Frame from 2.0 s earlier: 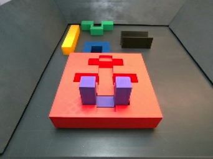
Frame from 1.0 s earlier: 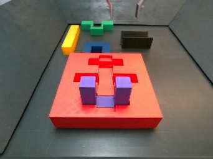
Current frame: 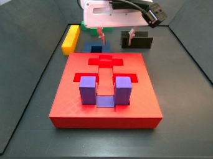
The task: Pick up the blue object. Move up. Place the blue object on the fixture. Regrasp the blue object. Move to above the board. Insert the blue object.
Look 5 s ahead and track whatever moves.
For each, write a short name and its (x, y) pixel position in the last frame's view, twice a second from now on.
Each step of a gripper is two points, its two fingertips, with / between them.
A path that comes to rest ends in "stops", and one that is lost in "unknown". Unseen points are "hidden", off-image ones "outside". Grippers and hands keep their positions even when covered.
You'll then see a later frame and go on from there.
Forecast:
blue U-shaped block: (97, 49) (97, 49) (97, 49) (97, 49) (97, 49) (97, 49) (97, 49) (95, 49) (95, 49) (93, 49) (92, 46)
gripper: (128, 44)/(105, 45) (117, 49)/(94, 51) (116, 51)/(93, 53) (119, 51)/(96, 53) (118, 54)/(96, 56) (117, 56)/(95, 57) (116, 57)/(94, 58) (111, 58)/(98, 58) (109, 58)/(99, 58) (107, 58)/(97, 59) (107, 58)/(97, 58)

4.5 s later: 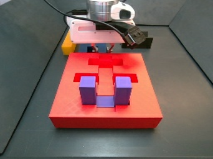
blue U-shaped block: (93, 49) (92, 46) (92, 42) (95, 37) (112, 22) (128, 6) (136, 0) (140, 0) (143, 4) (145, 15) (143, 25)
gripper: (107, 58)/(97, 59) (107, 58)/(97, 58) (107, 47)/(96, 48) (110, 44)/(99, 44) (128, 25)/(117, 26) (147, 1)/(135, 2) outside outside outside (162, 11)/(151, 12) (159, 21)/(149, 22)

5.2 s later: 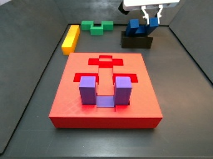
blue U-shaped block: (141, 28) (137, 33) (136, 33) (136, 34) stops
gripper: (158, 24)/(148, 25) (153, 28)/(143, 29) (151, 29)/(142, 30) (160, 24)/(138, 25) (168, 9)/(145, 9) (170, 9)/(147, 6) (172, 10)/(149, 8) (187, 6)/(160, 11) (183, 3)/(154, 6) (174, 13)/(146, 14) (165, 23)/(141, 23)

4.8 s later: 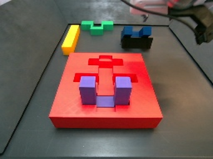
blue U-shaped block: (136, 35) (136, 35) (135, 35) (135, 35) (134, 34) (135, 30) (137, 23) hidden hidden hidden hidden
gripper: (170, 18)/(145, 19) (158, 30)/(137, 29) (156, 34)/(135, 33) (151, 33)/(138, 33) (148, 34)/(139, 33) (149, 33)/(140, 32) (149, 32)/(140, 31) outside outside outside outside

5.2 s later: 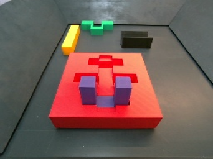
blue U-shaped block: hidden (83, 0) (97, 11) (111, 23) (120, 34) (107, 44) (103, 44) (104, 45) (108, 47) (104, 48) (105, 55)
gripper: outside outside outside (138, 2)/(120, 1) (140, 28)/(125, 28) (127, 34)/(113, 36) (123, 35)/(109, 36) (124, 37)/(110, 37) (130, 39)/(115, 40) (124, 39)/(110, 40) (125, 46)/(111, 47)

